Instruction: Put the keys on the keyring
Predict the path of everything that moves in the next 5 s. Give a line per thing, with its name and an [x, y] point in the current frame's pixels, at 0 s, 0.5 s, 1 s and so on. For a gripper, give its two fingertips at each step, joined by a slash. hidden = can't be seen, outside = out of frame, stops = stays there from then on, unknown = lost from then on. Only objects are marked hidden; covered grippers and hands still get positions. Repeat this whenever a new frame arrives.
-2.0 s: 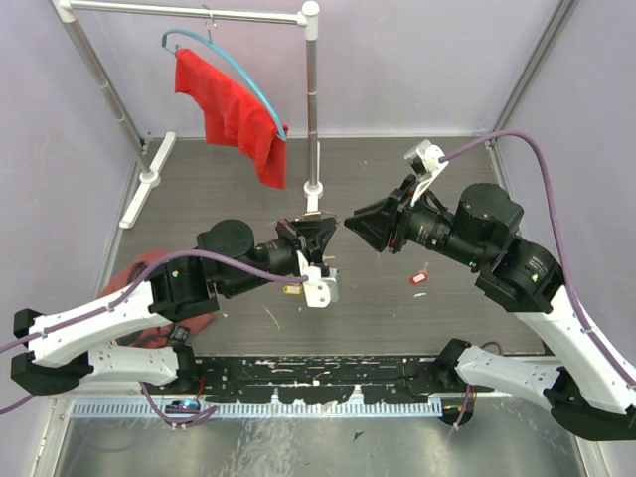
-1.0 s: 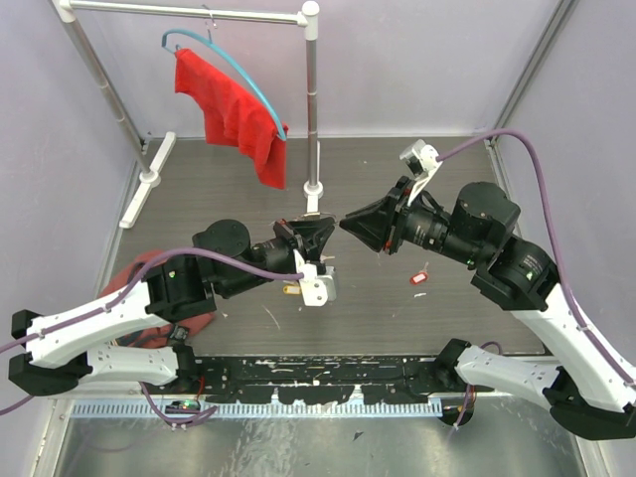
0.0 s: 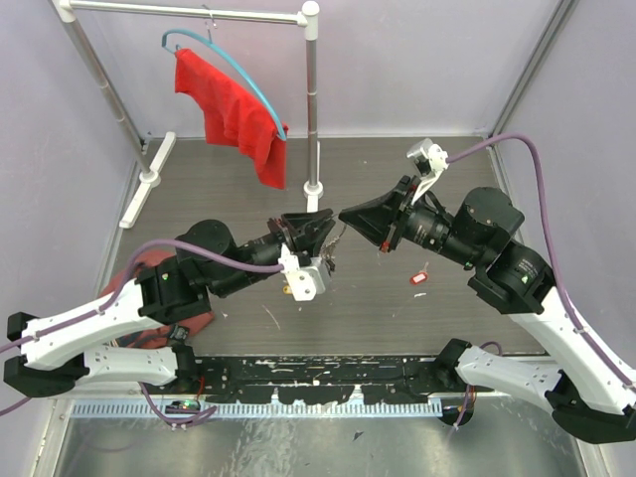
metal keyring with clips: [334, 243] [334, 250] [341, 227] [341, 230] [342, 230] [340, 228] [341, 226] [340, 226] [339, 226] [339, 226] [341, 234]
robot's left gripper: [333, 212]/[335, 219] [334, 202]/[339, 216] [338, 203]/[346, 223] [345, 207]/[351, 222] [346, 208]/[349, 215] [347, 209]/[347, 209] [344, 214]/[344, 214] [339, 212]/[339, 212] [343, 213]/[343, 213] stops
robot's right gripper: [342, 213]/[342, 213] [344, 216]/[344, 215] [354, 207]/[354, 207] [352, 208]/[352, 208] [351, 209]/[351, 209] [348, 211]/[353, 206] [371, 204]/[384, 195] [361, 208]/[378, 198] [347, 217]/[357, 210] [352, 213]/[353, 213] [351, 213]/[351, 213]

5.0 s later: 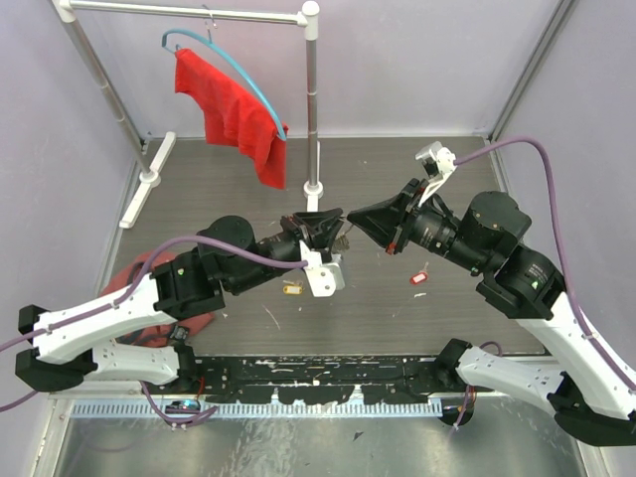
metal keyring with clips: [341, 235] [340, 238] [340, 240] [341, 240] [342, 242] [343, 243] [343, 243] [343, 243] [342, 242] [340, 246] [339, 247]
robot's left gripper: [343, 212]/[345, 218] [344, 213]/[346, 220] [345, 213]/[347, 221] [346, 213]/[348, 221] [347, 213]/[350, 225] [347, 216]/[350, 229] [350, 220]/[351, 227] [350, 222]/[350, 222] [346, 225]/[346, 225] [342, 232]/[342, 232] [344, 232]/[344, 232]
robot's right gripper: [351, 213]/[351, 213] [351, 214]/[351, 214] [352, 215]/[352, 215] [352, 215]/[352, 214] [352, 216]/[352, 216] [355, 216]/[355, 216] [354, 217]/[354, 217] [355, 217]/[355, 217] [366, 213]/[375, 206] [358, 220]/[368, 212] [346, 228]/[355, 220]

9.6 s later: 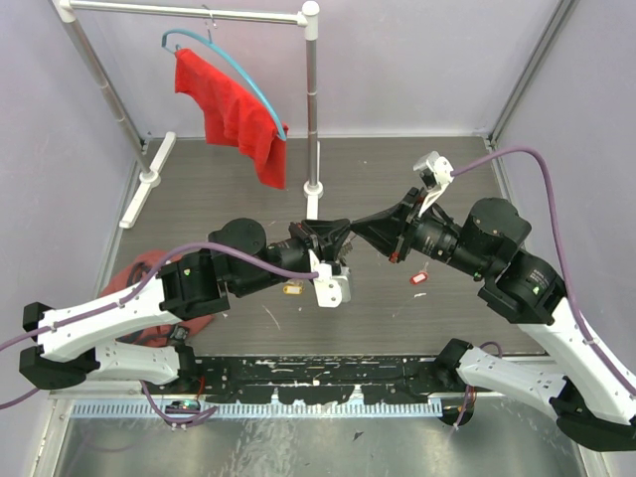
metal keyring with clips: [345, 244] [345, 245] [344, 242] [343, 241] [343, 243] [346, 243] [347, 242] [346, 240] [344, 239] [344, 226] [346, 217]
robot's left gripper: [349, 222]/[350, 227] [349, 223]/[349, 224] [346, 222]/[346, 223] [346, 224]/[346, 225] [348, 226]/[348, 227] [349, 221]/[350, 227] [351, 218]/[353, 224] [352, 220]/[352, 222] [347, 222]/[347, 224] [347, 207]/[347, 209] [345, 208]/[346, 210]
robot's right gripper: [353, 225]/[353, 224] [353, 224]/[353, 224] [361, 229]/[367, 221] [359, 231]/[368, 220] [348, 233]/[351, 228] [354, 229]/[355, 228] [356, 226]/[356, 226] [357, 225]/[358, 225] [375, 225]/[384, 215] [391, 208]/[405, 202] [365, 220]/[381, 208]

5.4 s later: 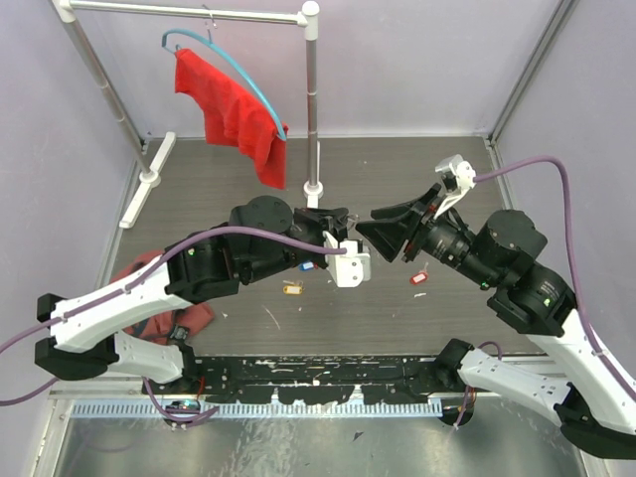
metal keyring with clips: [347, 223] [345, 227] [343, 232] [341, 234] [336, 238] [335, 243] [336, 242] [334, 226] [333, 220] [333, 222] [332, 225]
robot's left gripper: [347, 213]/[347, 214] [344, 215]/[344, 217] [346, 219]/[346, 221] [344, 219]/[344, 221] [344, 221]/[344, 224] [346, 222]/[346, 225] [344, 224]/[344, 225] [336, 215]/[336, 216] [332, 213]/[332, 214] [333, 214]/[333, 215] [336, 218]/[336, 220]
robot's right gripper: [356, 222]/[370, 211] [351, 223]/[360, 216] [352, 221]/[358, 215] [347, 223]/[352, 217] [347, 223]/[348, 223] [350, 225]/[350, 225] [356, 228]/[365, 215] [385, 206]/[400, 198] [372, 202]/[390, 198] [356, 218]/[371, 208] [342, 222]/[353, 213]

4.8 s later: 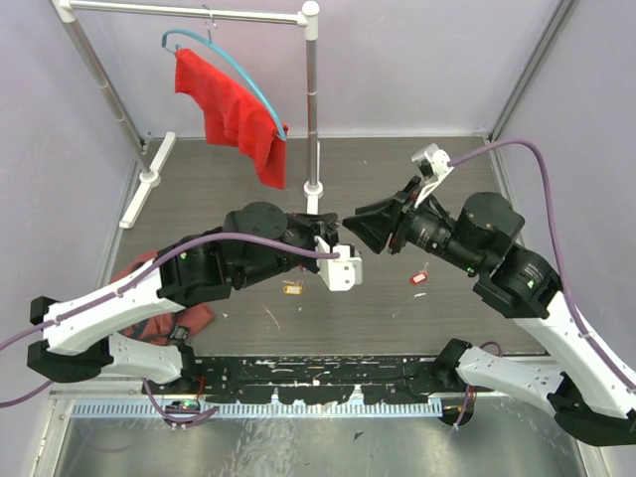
metal keyring with clips: [332, 225] [331, 225] [332, 225] [335, 225] [338, 226] [339, 226] [340, 227] [339, 228] [338, 229] [333, 225] [315, 228]
robot's left gripper: [336, 218]/[336, 219] [336, 216]/[336, 218] [337, 213]/[338, 220] [339, 211]/[341, 220] [339, 207]/[341, 214] [341, 208]/[343, 216] [343, 209]/[345, 217] [344, 215]/[344, 215] [340, 217]/[340, 217] [334, 216]/[334, 216] [315, 218]/[315, 218]
robot's right gripper: [346, 219]/[357, 210] [344, 219]/[347, 217] [343, 218]/[343, 218] [344, 219]/[344, 219] [348, 217]/[348, 217] [348, 217]/[348, 217] [349, 217]/[349, 217] [350, 216]/[350, 216] [363, 214]/[372, 206] [365, 205]/[380, 201] [395, 239]/[409, 243]

